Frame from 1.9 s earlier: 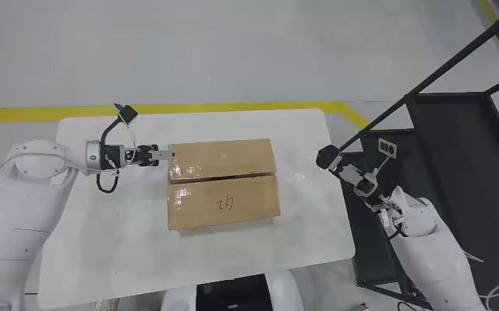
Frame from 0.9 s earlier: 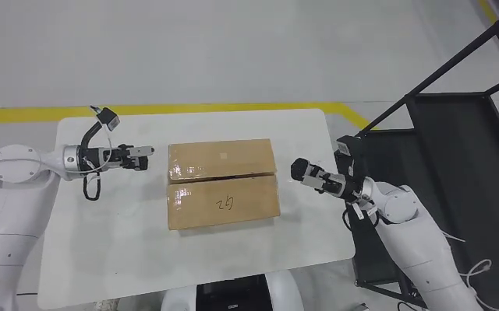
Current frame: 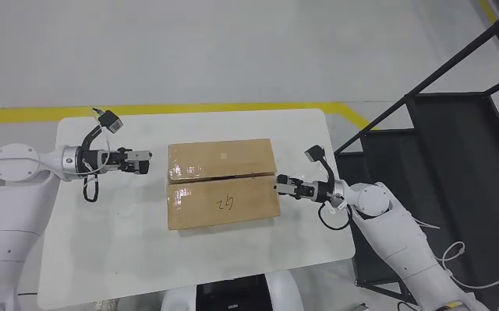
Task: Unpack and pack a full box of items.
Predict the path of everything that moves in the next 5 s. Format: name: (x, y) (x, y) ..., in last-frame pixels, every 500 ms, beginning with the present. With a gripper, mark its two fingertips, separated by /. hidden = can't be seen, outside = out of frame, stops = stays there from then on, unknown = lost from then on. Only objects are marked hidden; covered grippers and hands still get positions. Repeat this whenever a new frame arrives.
robot's right gripper: (276, 188)/(275, 184) (287, 192)/(274, 186) (286, 229)/(273, 219) (274, 253)/(269, 240) (271, 251)/(272, 240) (273, 247)/(273, 237) (291, 199)/(278, 203) (276, 162)/(270, 179) (272, 133)/(260, 150) (253, 102)/(256, 117) (241, 108)/(258, 116)

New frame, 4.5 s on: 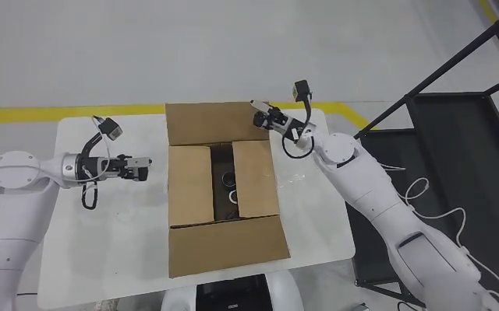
robot's left gripper: (152, 170)/(149, 161) (152, 171)/(149, 162) (155, 170)/(152, 162) (140, 154)/(168, 162) (144, 158)/(174, 172) (144, 158)/(174, 172) (144, 158)/(174, 172) (144, 158)/(174, 172) (144, 158)/(174, 172) (147, 152)/(170, 159) (145, 151)/(130, 150)
robot's right gripper: (253, 102)/(256, 117) (241, 108)/(258, 116) (233, 105)/(244, 111) (217, 173)/(233, 177) (215, 175)/(232, 179) (215, 175)/(232, 179) (210, 180)/(229, 183) (200, 179)/(220, 187) (176, 200)/(197, 199) (166, 206)/(184, 197) (139, 222)/(161, 206)

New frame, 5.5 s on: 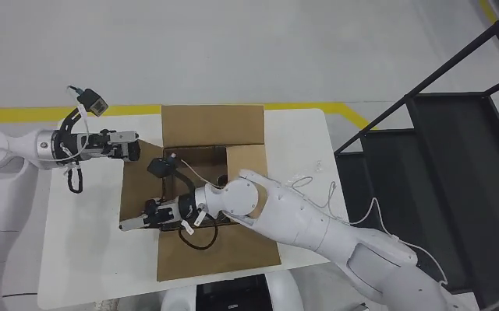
robot's left gripper: (144, 149)/(134, 135) (139, 167)/(139, 147) (152, 165)/(148, 144) (168, 166)/(170, 158) (214, 172)/(229, 170) (228, 165)/(249, 159) (243, 156)/(260, 152) (269, 159)/(282, 165) (292, 161)/(311, 173) (275, 145)/(292, 153) (218, 125)/(226, 129)
robot's right gripper: (121, 229)/(148, 212) (144, 205)/(165, 190) (206, 179)/(213, 173) (240, 166)/(243, 167) (268, 160)/(266, 165) (282, 165)/(275, 170) (282, 175)/(273, 177) (291, 208)/(272, 196) (292, 213)/(278, 202) (298, 181)/(294, 186) (272, 176)/(280, 187)

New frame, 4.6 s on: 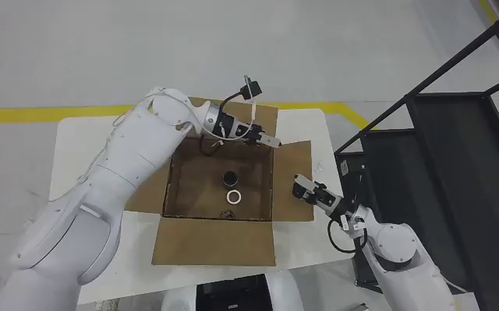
hollow metal cylinder: (230, 180) (230, 180) (230, 180) (230, 180) (230, 180) (230, 180) (230, 180) (230, 180) (230, 180) (260, 173) (289, 167)
robot's left gripper: (264, 139)/(280, 145) (207, 128)/(212, 132) (165, 146)/(158, 140) (152, 158)/(129, 148) (144, 161)/(111, 148) stops
robot's right gripper: (297, 178)/(295, 185) (269, 175)/(279, 188) (272, 171)/(284, 187) (259, 163)/(274, 170) (210, 179)/(247, 174) (207, 176)/(245, 171) (206, 187)/(244, 178) (208, 184)/(246, 178) (216, 181)/(237, 177) (210, 184)/(224, 180) (262, 171)/(270, 168)

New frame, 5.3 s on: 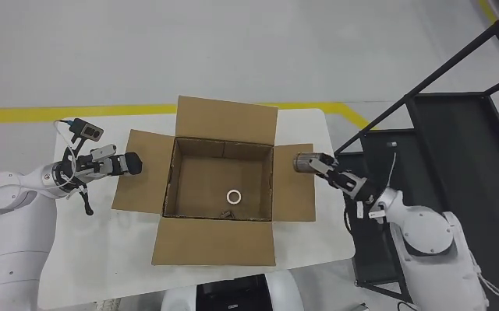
hollow metal cylinder: (307, 163) (345, 166) (334, 179) (325, 183) stops
robot's right gripper: (309, 161)/(315, 162) (347, 161)/(353, 168) (333, 171)/(343, 180) (323, 176)/(332, 184) (314, 175)/(336, 191) (327, 159)/(356, 182) (281, 152)/(317, 150) (210, 179)/(250, 163) (204, 184)/(244, 169) stops

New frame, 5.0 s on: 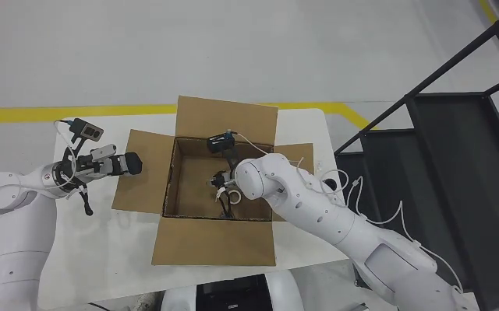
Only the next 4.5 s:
robot's right gripper: (204, 184)/(244, 169) (204, 184)/(244, 169) (204, 184)/(244, 169) (204, 184)/(244, 169) (204, 184)/(244, 169) (204, 184)/(244, 169) (206, 183)/(246, 169) (218, 189)/(255, 176) (229, 194)/(251, 185) (231, 196)/(246, 189)

